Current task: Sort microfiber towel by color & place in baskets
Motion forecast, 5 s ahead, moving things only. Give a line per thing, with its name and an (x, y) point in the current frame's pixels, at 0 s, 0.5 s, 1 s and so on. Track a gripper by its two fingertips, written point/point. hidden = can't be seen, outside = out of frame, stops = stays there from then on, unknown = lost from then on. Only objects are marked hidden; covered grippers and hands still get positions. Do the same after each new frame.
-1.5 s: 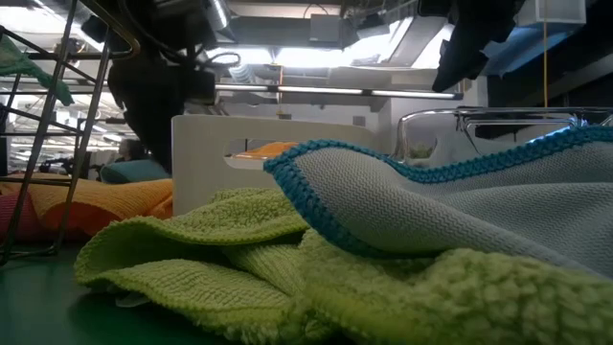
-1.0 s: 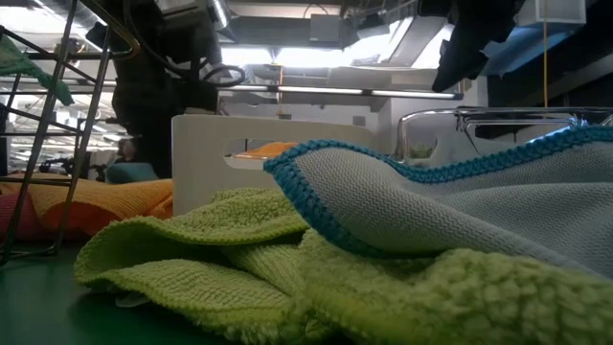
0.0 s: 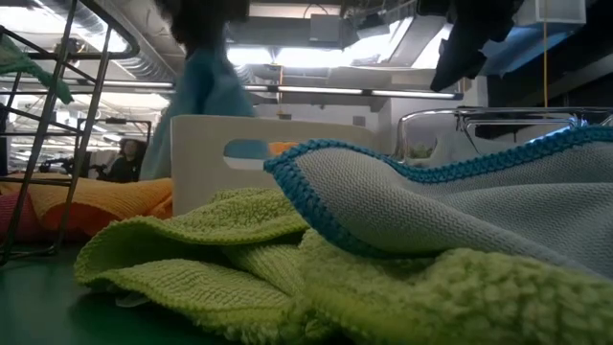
teal blue towel: (199, 125) (241, 103) (282, 81) (296, 70) (306, 67) (358, 56) (415, 62) (459, 82) (494, 106) (492, 139) (500, 158)
robot's left gripper: (235, 77)/(235, 77) (280, 9)/(280, 9) outside outside outside outside outside outside outside (292, 5)/outside (292, 6)/outside
robot's right gripper: (437, 63)/(432, 81) (368, 17)/(368, 32) outside outside outside outside outside outside (432, 65)/(432, 65) (413, 151)/(413, 151) (420, 213)/(420, 213)

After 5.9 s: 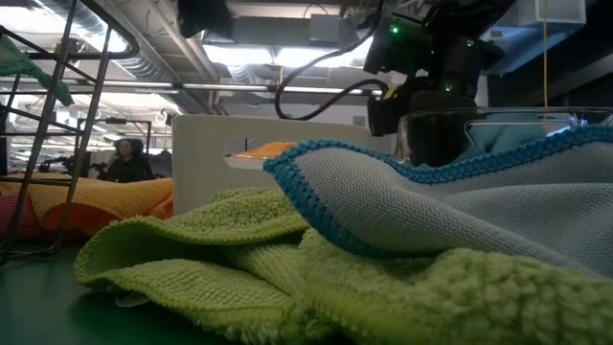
orange towel: (103, 204) (103, 204) (103, 204) (103, 205) (103, 206) (103, 206) (117, 190) (158, 154) (211, 109) (257, 67) (273, 69)
clear plastic basket: (503, 172) (509, 172) (515, 171) stops
robot's left gripper: (233, 35)/(233, 25) (196, 64)/(193, 46) (186, 103)/(176, 86) (187, 140)/(170, 129) (179, 190)/(159, 188) (168, 196)/(161, 195) (144, 167)/(143, 167) (209, 53)/(209, 53) outside outside outside
robot's right gripper: (412, 201)/(412, 206) (428, 184)/(425, 198) (415, 143)/(414, 158) (419, 82)/(415, 103) (421, 42)/(417, 66) stops

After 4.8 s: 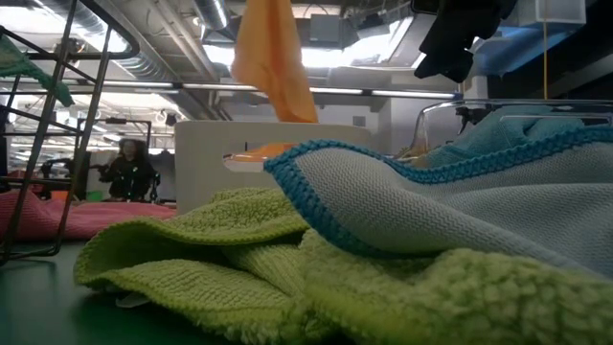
orange towel: (273, 53) (273, 94) (277, 131) (270, 158) (268, 174) stops
robot's left gripper: outside (294, 5)/(294, 5) (304, 68)/(304, 68) (293, 124)/(293, 124) (293, 178)/(293, 178) (297, 191)/(297, 191) (292, 188)/(293, 189) (286, 162)/(287, 163) (283, 163)/(284, 164) (284, 138)/(286, 138) (288, 67)/(290, 63)
robot's right gripper: (421, 42)/(416, 66) (421, 42)/(416, 66) (421, 42)/(416, 66) (421, 42)/(416, 66) (421, 42)/(416, 66) (421, 42)/(416, 66) (421, 42)/(416, 66) (421, 42)/(416, 66) (421, 42)/(416, 66) (422, 41)/(417, 65) (433, 27)/(425, 55)

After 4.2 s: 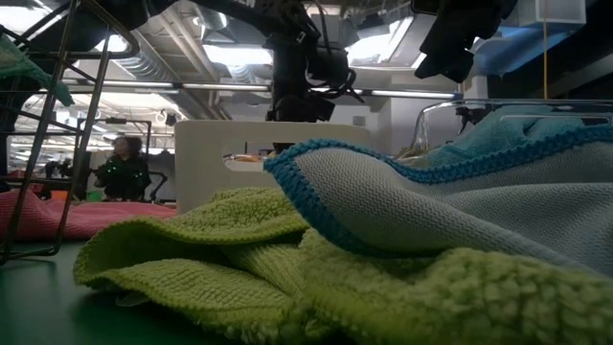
light blue towel with teal trim: (469, 203) (469, 203) (469, 203) (469, 203) (469, 203) (469, 205) (466, 212) (461, 216) (485, 183) (514, 83) (501, 28)
robot's left gripper: (282, 163)/(284, 164) (283, 111)/(286, 110) (287, 36)/(290, 29) (255, 5)/outside outside outside stops
robot's right gripper: (421, 42)/(416, 66) (421, 40)/(416, 65) (463, 3)/(447, 37) outside outside outside outside outside outside outside outside

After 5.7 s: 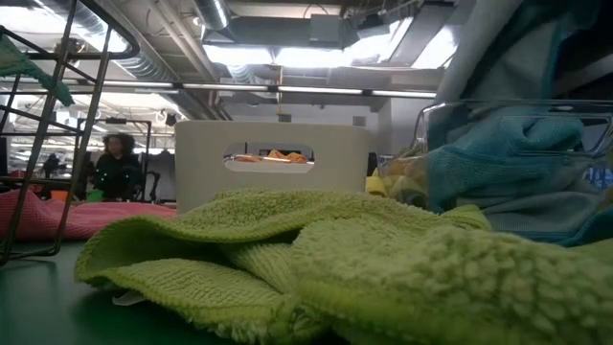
teal blue towel: (507, 154) (506, 165) (506, 177) (510, 188) (516, 189) stops
light blue towel with teal trim: (517, 62) (517, 92) (519, 120) (527, 140) (533, 142) (540, 134) stops
robot's left gripper: outside outside outside outside outside outside (215, 1)/outside (169, 87)/(167, 82) (131, 179)/(132, 180) (122, 218)/(124, 219) (124, 223)/(126, 224)
robot's right gripper: outside (462, 61)/(461, 63) (455, 131)/(454, 132) (459, 164)/(458, 164) (470, 167)/(464, 166) (485, 150)/(471, 155) (473, 74)/(461, 90) (447, 18)/(436, 45) stops

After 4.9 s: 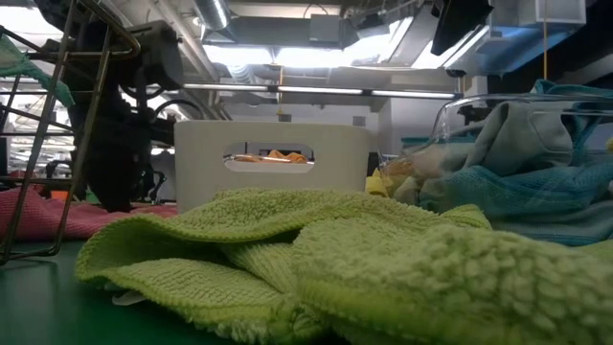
pink towel: (81, 218) (96, 213) (139, 184) (211, 122) (254, 95) (272, 101) (278, 133) (270, 169) (266, 180) stops
robot's left gripper: (121, 223)/(122, 225) (144, 212)/(144, 212) (195, 143)/(195, 143) (244, 45)/(244, 45) outside (276, 18)/(276, 18) (280, 94)/(280, 93) (275, 175)/(275, 175) (270, 182)/(274, 180) (268, 181)/(273, 175) (279, 77)/(282, 66)
robot's right gripper: (446, 17)/(434, 44) (446, 17)/(434, 44) (446, 17)/(434, 44) (446, 17)/(434, 44) (446, 17)/(434, 44) (445, 16)/(433, 43) (443, 15)/(432, 42) (443, 14)/(431, 42) (442, 14)/(431, 41) (441, 10)/(429, 39) outside/(397, 25)

